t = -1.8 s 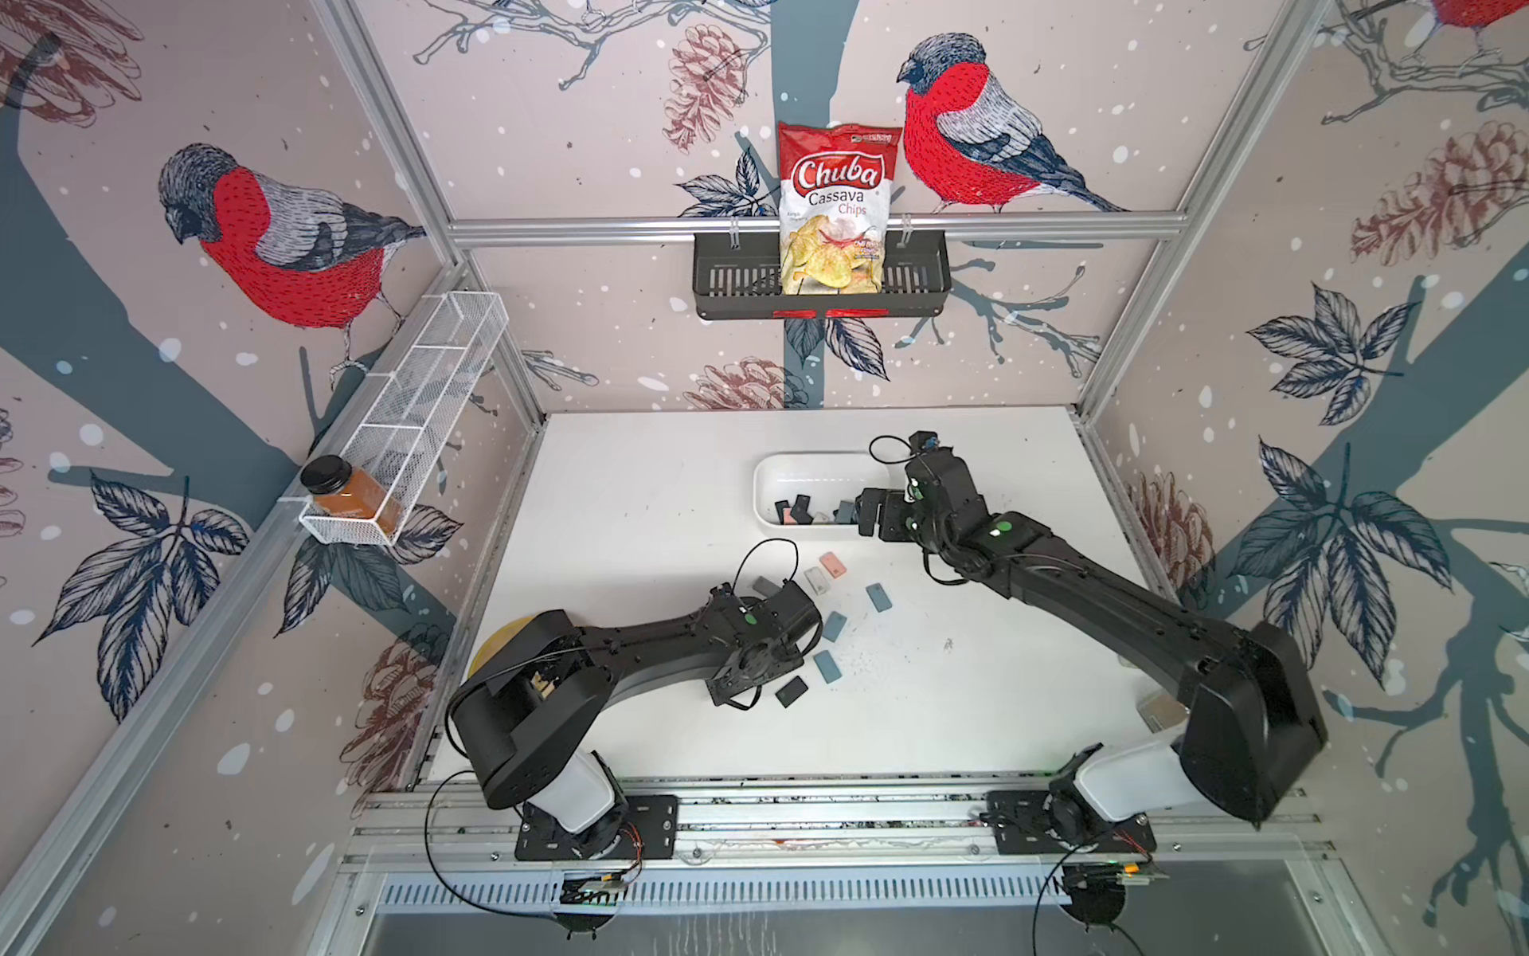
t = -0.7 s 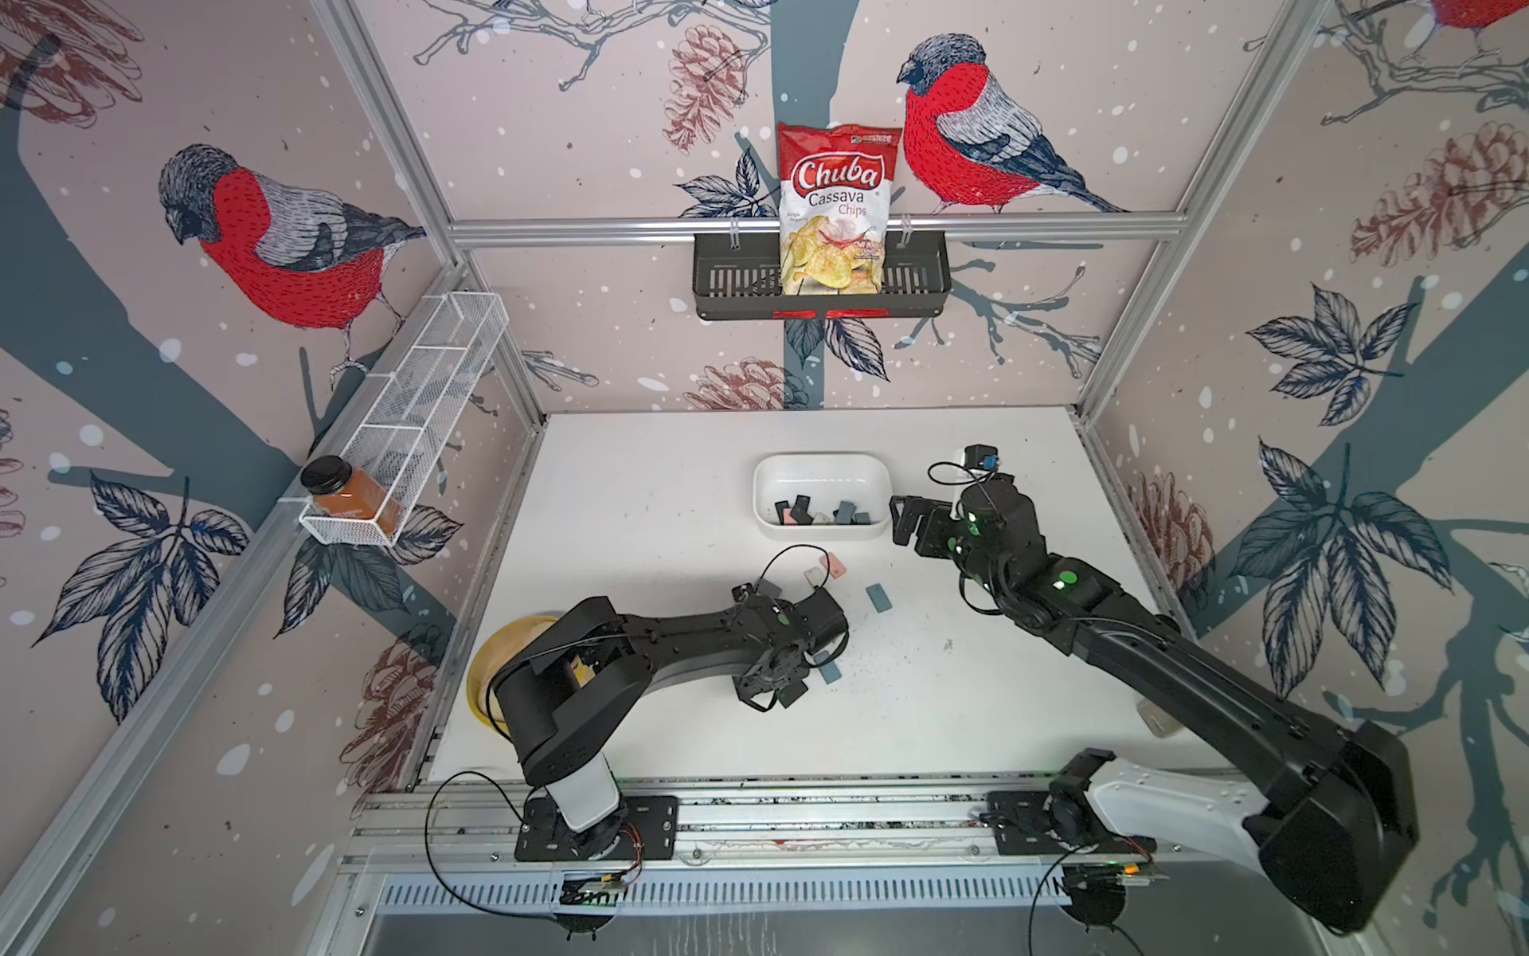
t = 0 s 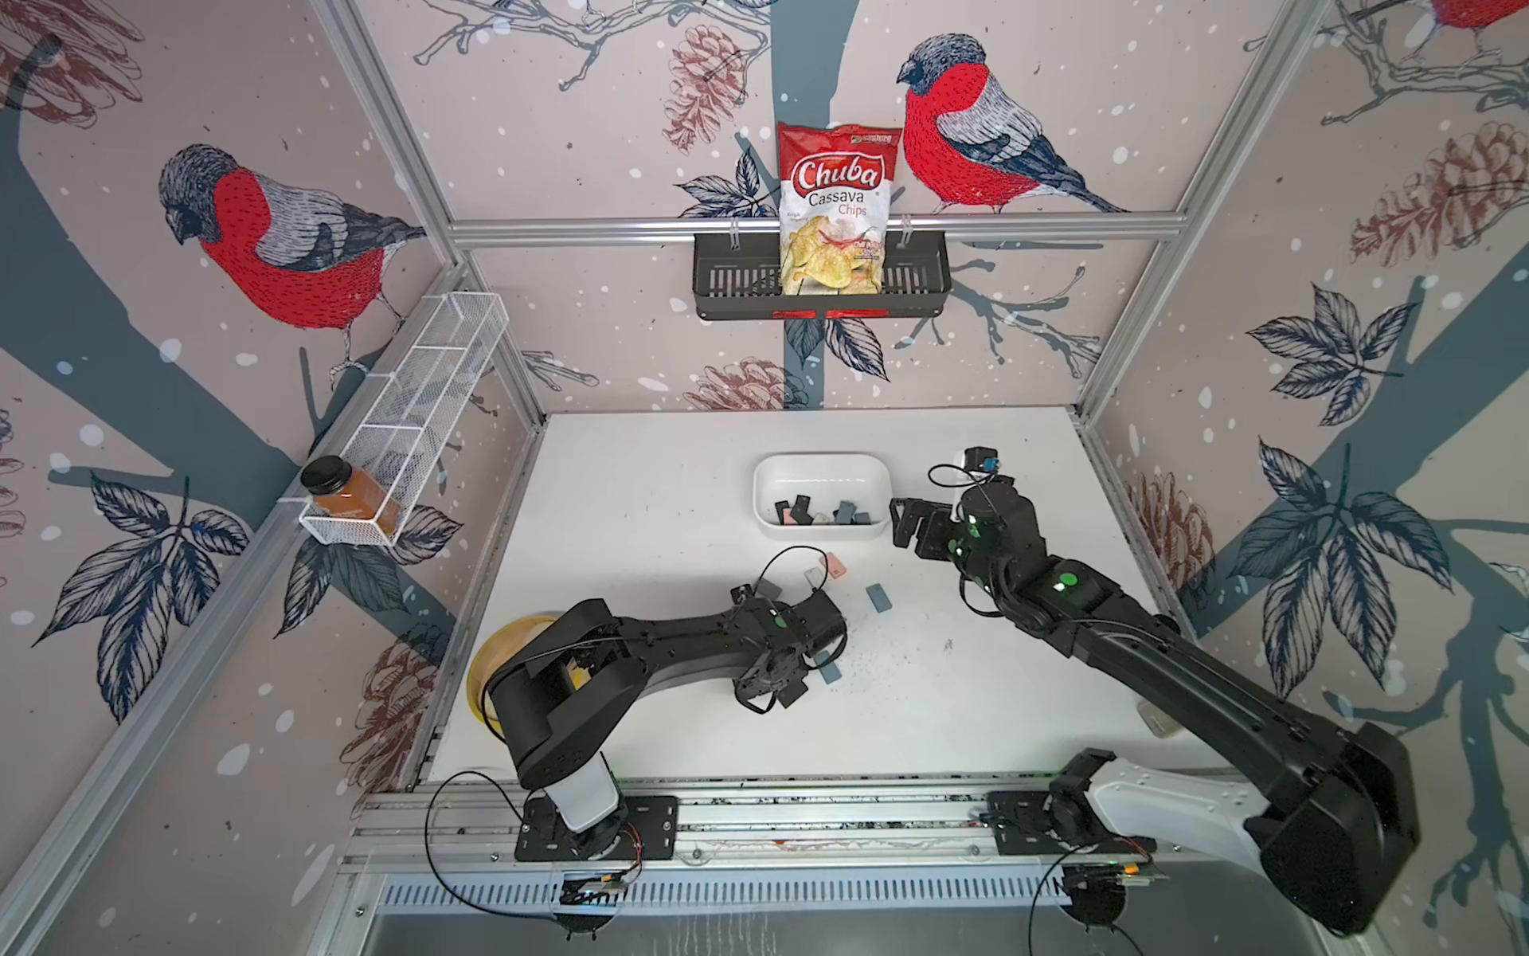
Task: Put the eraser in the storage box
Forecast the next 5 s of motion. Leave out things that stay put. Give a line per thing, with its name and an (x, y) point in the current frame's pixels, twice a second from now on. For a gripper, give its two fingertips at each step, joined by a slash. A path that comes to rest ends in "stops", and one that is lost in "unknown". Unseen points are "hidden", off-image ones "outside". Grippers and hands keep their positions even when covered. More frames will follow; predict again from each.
robot's left gripper: (752, 680)/(779, 671) (756, 681)/(783, 672) (760, 663)/(785, 654) (765, 623)/(791, 615) (773, 554)/(798, 547) (783, 507)/(806, 502) (784, 507)/(809, 502) (783, 508)/(819, 502) (779, 475)/(832, 466) (726, 495)/(783, 492) (717, 496)/(773, 489)
robot's right gripper: (892, 503)/(950, 510) (890, 506)/(947, 514) (890, 507)/(947, 515) (905, 511)/(963, 520) (922, 523)/(980, 533) (928, 537)/(986, 548) (929, 543)/(986, 552) (927, 545)/(984, 555) (914, 569)/(970, 576) (884, 583)/(941, 584) (866, 591)/(915, 588)

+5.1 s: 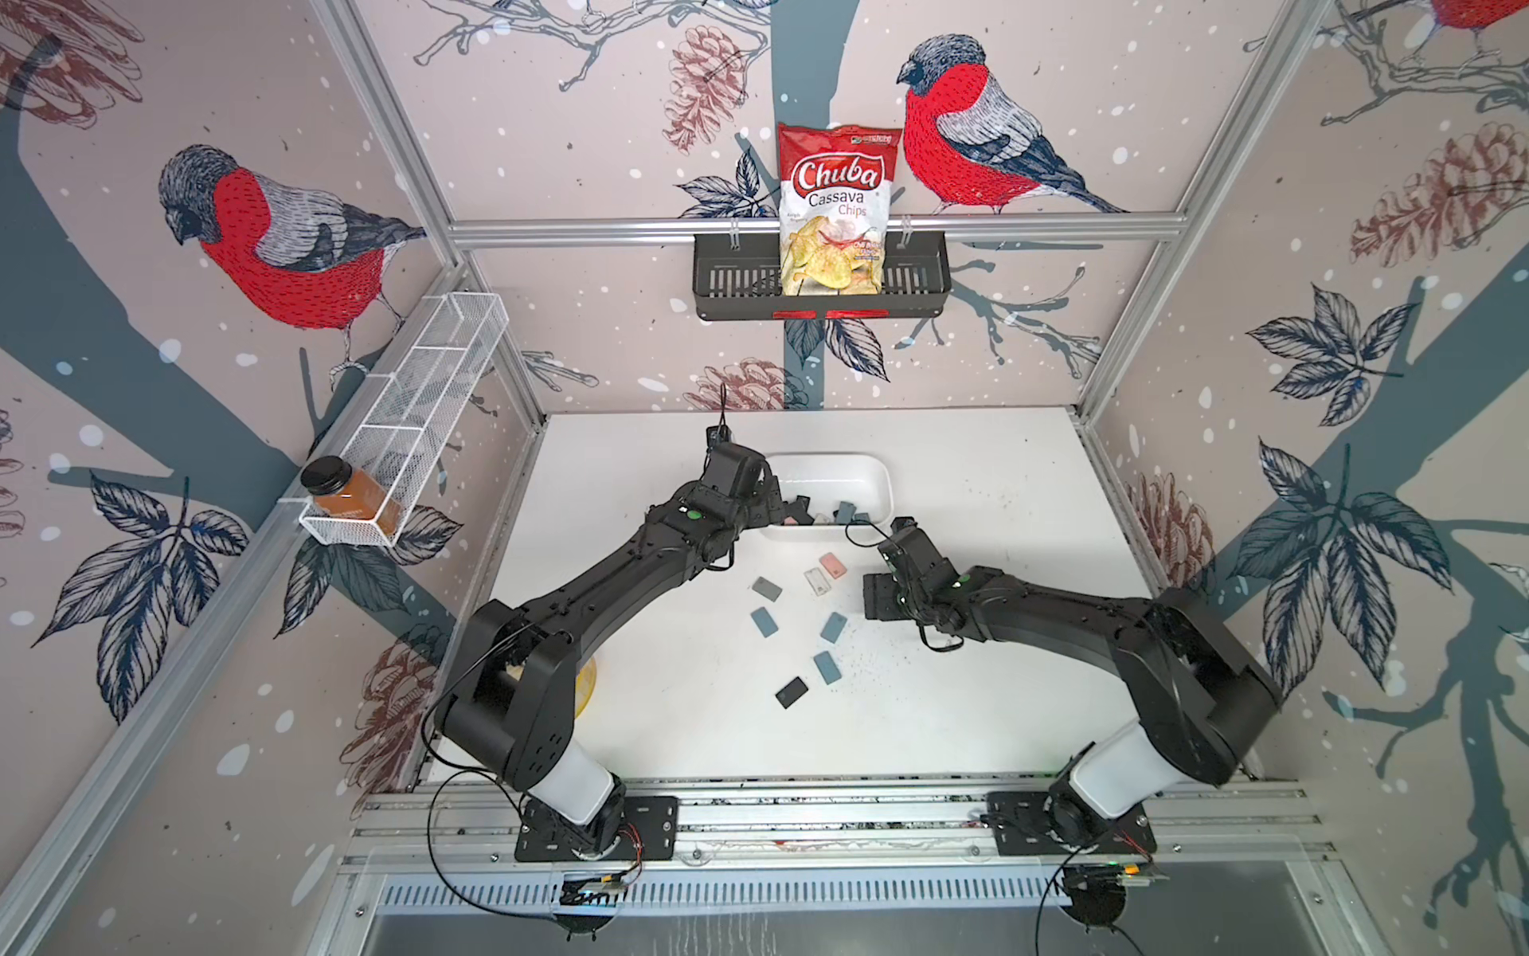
robot's right gripper: (865, 593)/(911, 590) (865, 600)/(900, 596) (866, 602)/(891, 598) (868, 604)/(884, 602) (870, 604)/(883, 602) (875, 599)/(888, 597) (872, 570)/(885, 569) (860, 517)/(872, 516) (854, 502)/(865, 502) (849, 505)/(868, 505) (841, 497)/(881, 497)

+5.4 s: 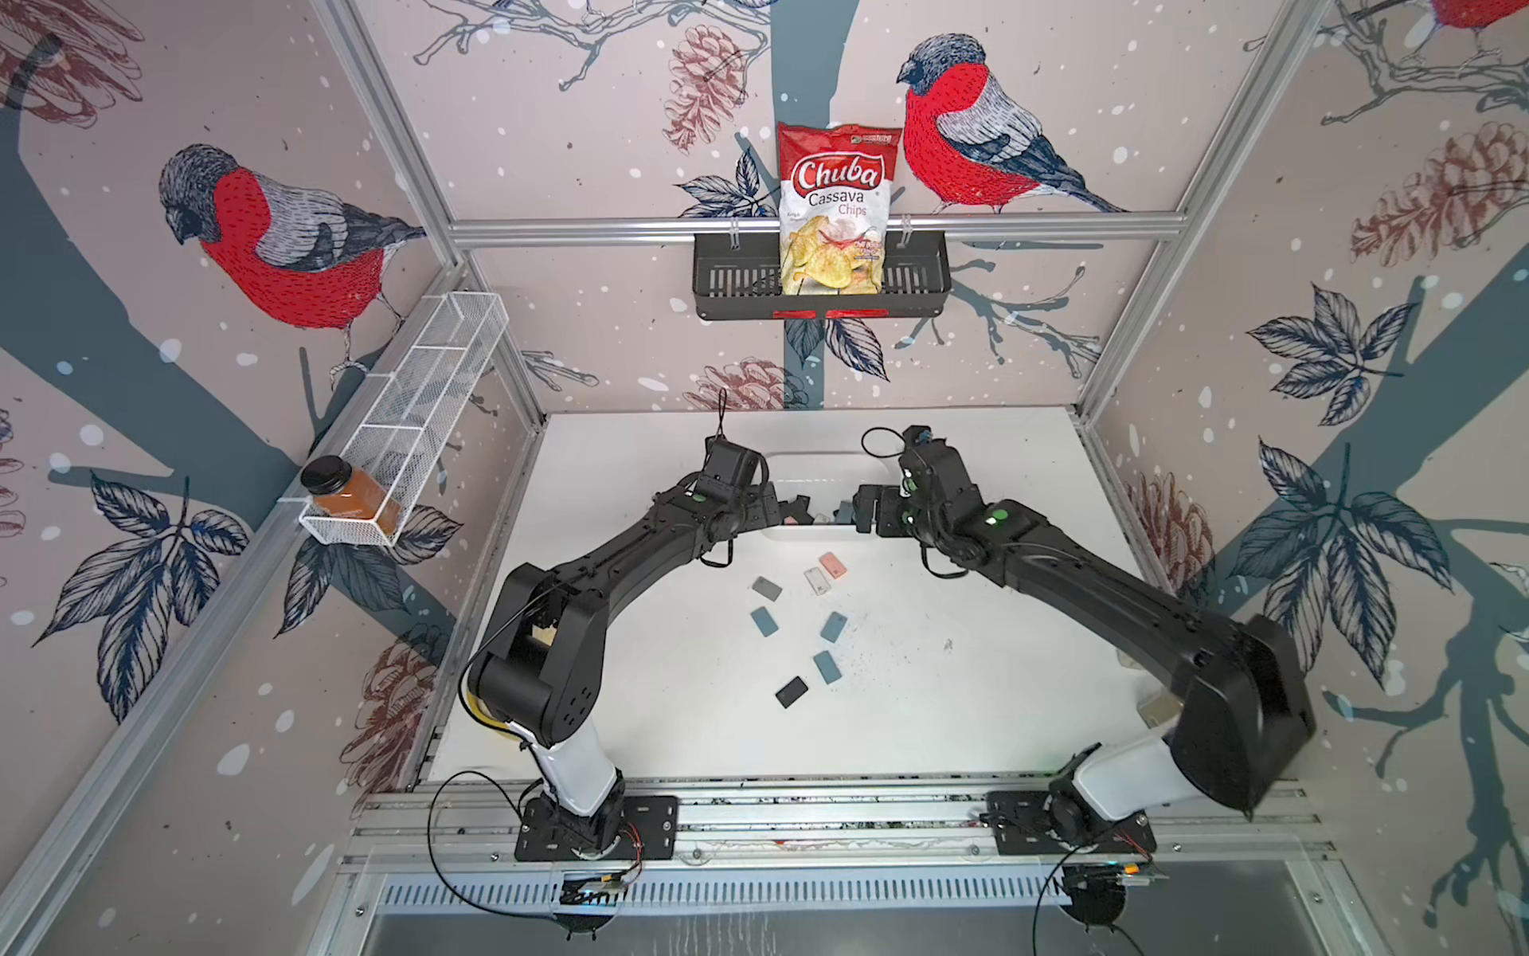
robot's left gripper: (717, 512)/(769, 503) (741, 535)/(795, 523) (753, 602)/(805, 581) (750, 630)/(794, 602) (755, 636)/(787, 616) (753, 633)/(779, 618) (756, 630)/(773, 620) (759, 628)/(771, 621) (762, 626)/(771, 621) (763, 622)/(771, 617) (764, 607)/(773, 603)
robot's right gripper: (854, 500)/(912, 500) (903, 550)/(962, 552) (911, 578)/(971, 580) stops

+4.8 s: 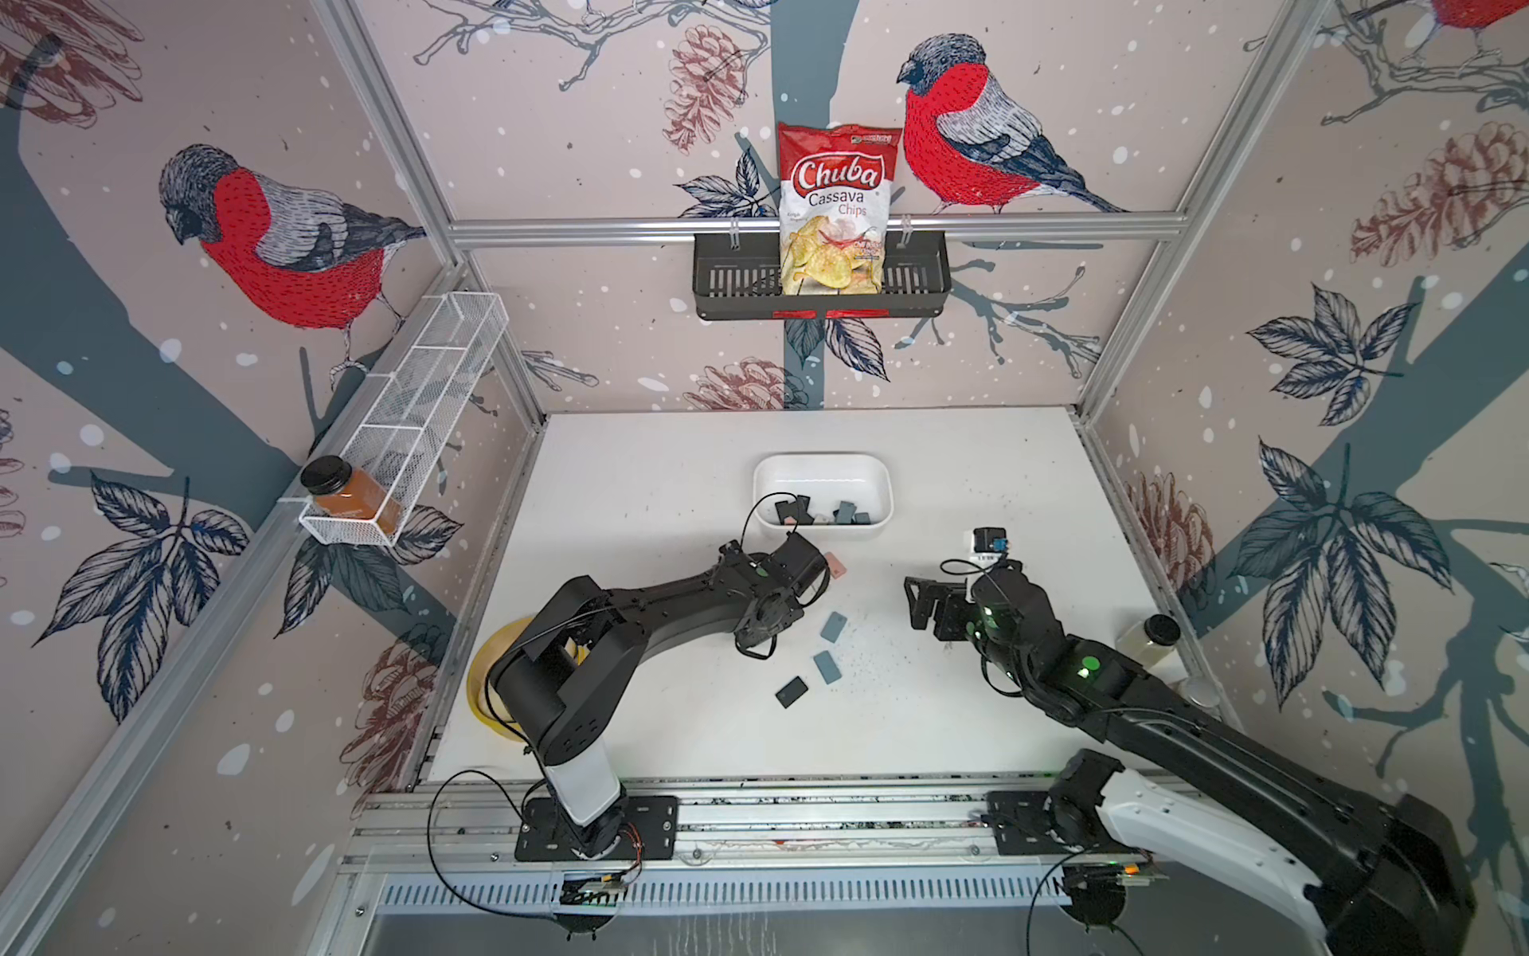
robot's left gripper: (763, 620)/(771, 616) (770, 564)/(779, 561) (789, 496)/(798, 494) (795, 499)/(803, 498) (790, 503)/(817, 499) (776, 486)/(828, 477) (751, 533)/(808, 527) (700, 606)/(756, 595) (687, 625)/(743, 612) (685, 635)/(740, 620) (683, 638)/(739, 624)
robot's right gripper: (906, 582)/(964, 582) (905, 585)/(963, 585) (905, 590)/(962, 591) (904, 593)/(961, 593) (904, 594)/(961, 595) (903, 595)/(960, 595) (876, 615)/(932, 607) (839, 657)/(894, 640) (813, 682)/(857, 665) (813, 676)/(849, 662) (813, 673)/(843, 663)

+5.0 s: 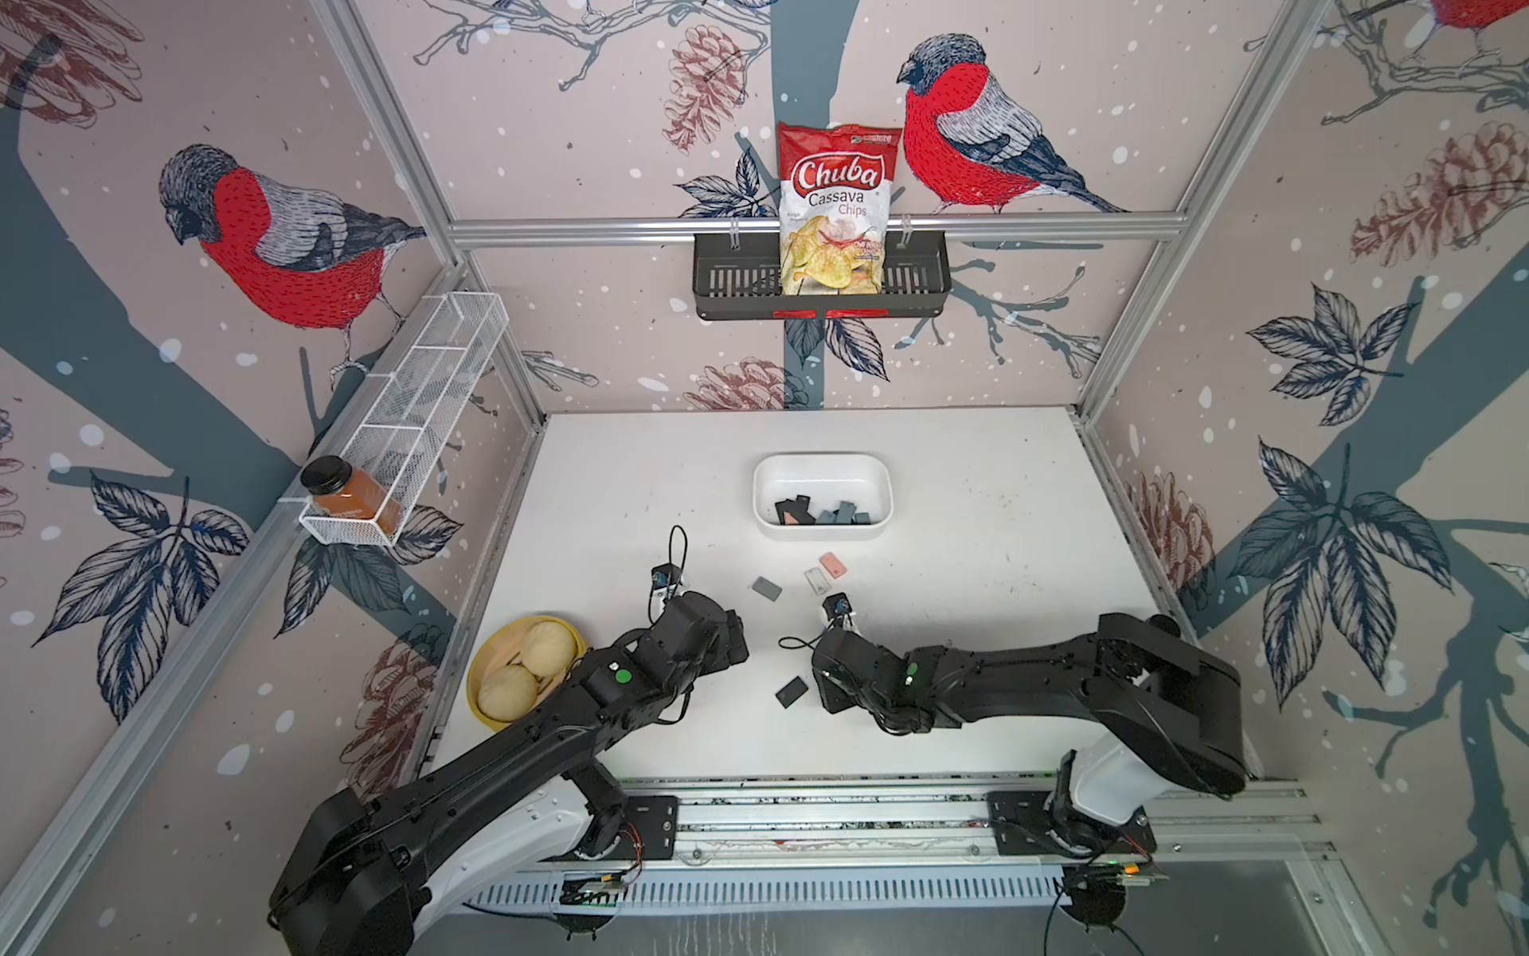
robot's left gripper: (683, 638)/(739, 624) (683, 640)/(739, 624) (683, 640)/(739, 624) (683, 640)/(739, 625) (683, 641)/(739, 625) (687, 648)/(743, 634) (706, 663)/(761, 653) (731, 665)/(786, 664) (744, 673)/(799, 684) (753, 677)/(806, 698) (762, 677)/(811, 704)
robot's right gripper: (813, 673)/(843, 663) (808, 672)/(830, 664) (813, 671)/(830, 664) (815, 670)/(829, 665) (827, 669)/(839, 664) (840, 635)/(852, 632) (847, 576)/(860, 574) (843, 516)/(855, 516) (834, 505)/(845, 506) (834, 508)/(851, 508) (828, 503)/(864, 504)

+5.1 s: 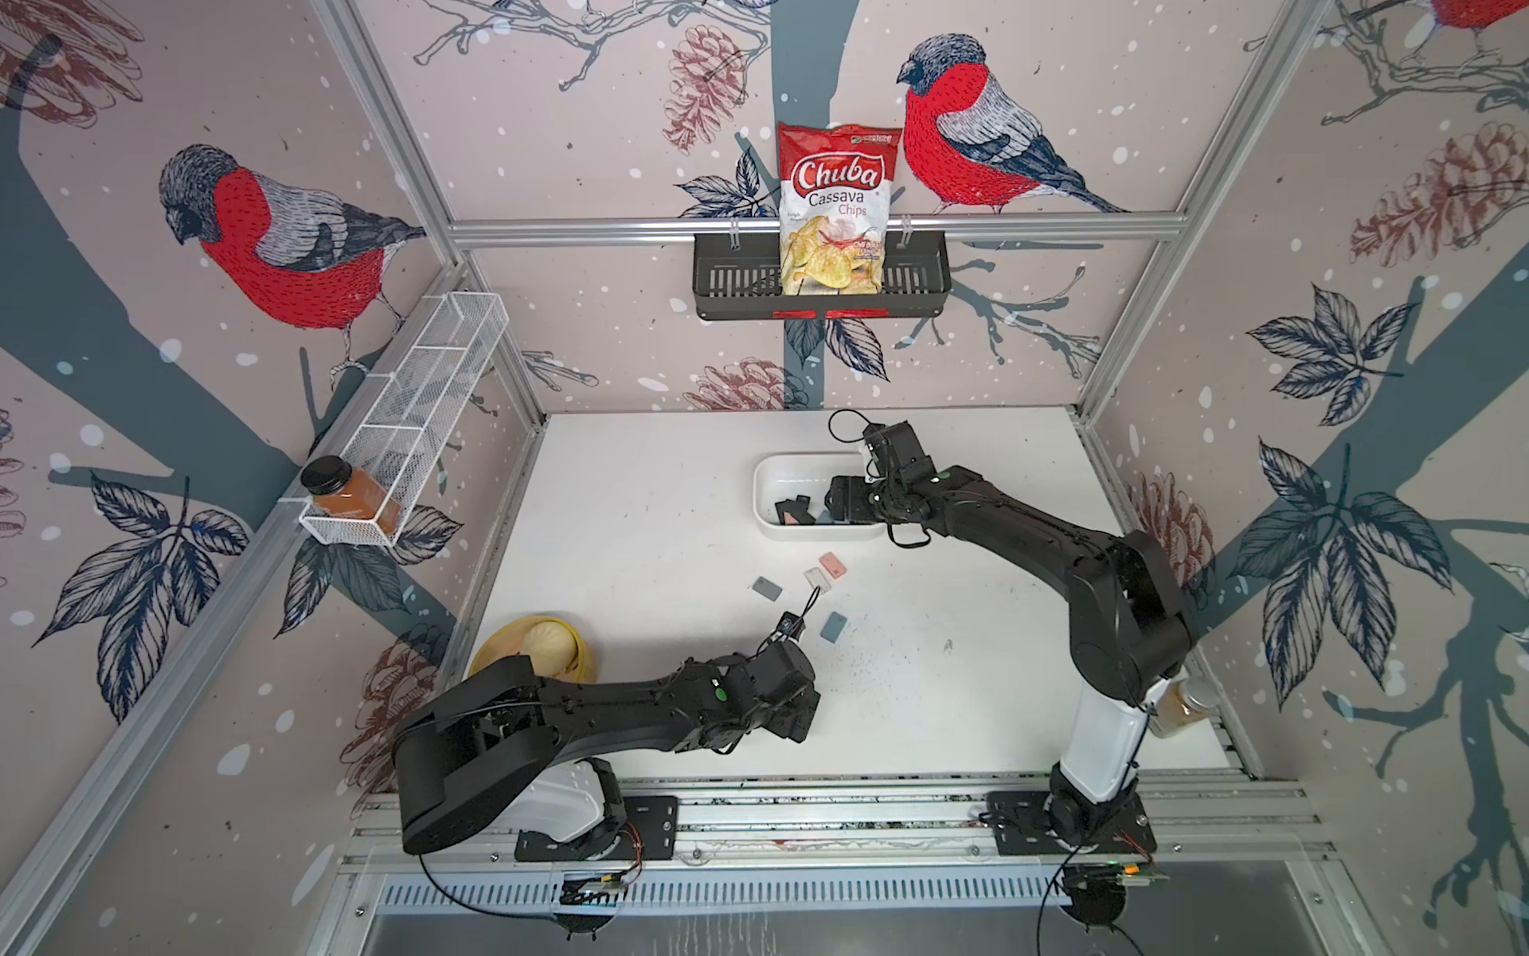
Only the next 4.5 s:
robot's left gripper: (763, 677)/(812, 704) (775, 678)/(818, 706) (786, 686)/(819, 712) (789, 691)/(813, 710) (790, 694)/(807, 707) (792, 695)/(804, 704) (790, 694)/(800, 701) (791, 681)/(800, 688) (803, 654)/(813, 660) (804, 614)/(813, 619)
robot's right gripper: (825, 500)/(869, 502) (844, 493)/(897, 496) (859, 489)/(914, 495) (861, 491)/(915, 499) (863, 496)/(917, 504) (863, 498)/(917, 506) (863, 498)/(917, 506) (871, 507)/(925, 515) (891, 528)/(946, 536) (909, 540)/(965, 549)

